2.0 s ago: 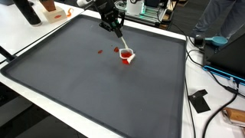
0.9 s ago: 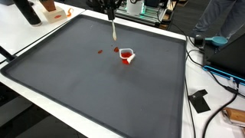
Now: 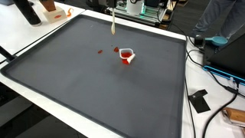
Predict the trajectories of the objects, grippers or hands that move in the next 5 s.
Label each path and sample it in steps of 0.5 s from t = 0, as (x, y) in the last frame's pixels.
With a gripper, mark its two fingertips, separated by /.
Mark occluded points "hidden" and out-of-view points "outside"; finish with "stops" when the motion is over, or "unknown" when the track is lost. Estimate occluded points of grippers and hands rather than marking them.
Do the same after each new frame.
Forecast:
cream plastic spoon: (113, 20) (114, 19) (116, 20) (118, 27) (121, 38) (121, 45) (122, 48) (124, 50) stops
gripper: (111, 7)/(114, 7) (112, 5)/(115, 5) (111, 5)/(115, 5) (118, 11)/(121, 11) (120, 27)/(122, 27) (118, 36)/(120, 36) (118, 40)/(120, 40) (121, 42)/(123, 42) (119, 42)/(121, 42) stops

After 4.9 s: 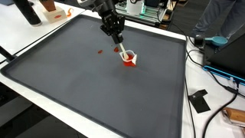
cream plastic spoon: (124, 51) (125, 51) (125, 51) (125, 52) (126, 53) (127, 53) (127, 52) (126, 52) (126, 50) (124, 47) (115, 40)
red jelly chunk: (129, 58) (130, 59) (132, 59) (132, 60) (132, 61) (133, 61) (133, 60) (133, 59) (133, 58) (132, 55) (123, 48)
gripper: (119, 43)/(121, 43) (120, 43)/(121, 42) (120, 44)/(122, 43) (120, 45)/(121, 44) (120, 46)/(121, 45) (121, 46)/(123, 46) (120, 47)/(122, 46) (120, 45)/(121, 44) (119, 44)/(120, 43) (118, 41)/(118, 40) (107, 32)/(108, 30)

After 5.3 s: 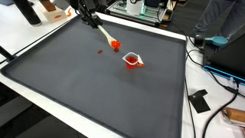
cream plastic spoon: (107, 36) (98, 34) (94, 39) (93, 43) (90, 41) (91, 37) (93, 32) (96, 28) (102, 28) (104, 34) (100, 42)
red jelly chunk: (116, 44) (107, 43) (102, 49) (101, 54) (109, 65) (111, 68) stops
gripper: (99, 28)/(100, 26) (90, 25)/(91, 23) (87, 30)/(87, 29) (86, 34)/(87, 33) (83, 31)/(84, 30) (80, 27)/(82, 26) (84, 18)/(86, 18) (91, 14)/(94, 14) (100, 15)/(103, 16) (104, 23)/(107, 24) (102, 33)/(105, 35)

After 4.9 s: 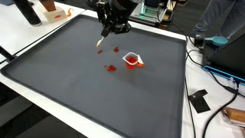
cream plastic spoon: (101, 41) (93, 46) (90, 53) (90, 55) (89, 57) (84, 58) (81, 56) (85, 54) (90, 50) (100, 49) (111, 50)
gripper: (103, 32)/(105, 34) (98, 39)/(100, 41) (96, 46)/(98, 49) (96, 49)/(98, 52) (95, 51)/(97, 54) (89, 51)/(91, 53) (84, 47)/(86, 49) (82, 42)/(84, 44) (86, 37)/(89, 38) (93, 33)/(96, 33) (103, 36)/(106, 36)

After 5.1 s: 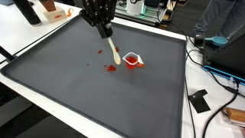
cream plastic spoon: (114, 50) (123, 50) (129, 52) (132, 56) (133, 58) (133, 60) (130, 61) (126, 60) (121, 57) (114, 50) (107, 41)
gripper: (106, 38)/(109, 37) (115, 40)/(118, 39) (121, 43)/(123, 42) (123, 47)/(125, 46) (124, 49)/(126, 48) (124, 51)/(126, 50) (122, 52)/(124, 51) (119, 52)/(121, 51) (113, 47)/(115, 47) (107, 40)/(109, 39) (100, 29)/(103, 29)

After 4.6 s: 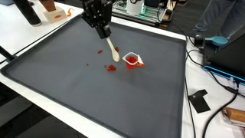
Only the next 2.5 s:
cream plastic spoon: (113, 49) (106, 39) (106, 32) (107, 25) (108, 19) (109, 18)
gripper: (105, 38)/(108, 37) (99, 26)/(102, 26) (99, 15)/(102, 15) (100, 7)/(103, 7) (102, 4)/(105, 4) (104, 3)/(107, 3)

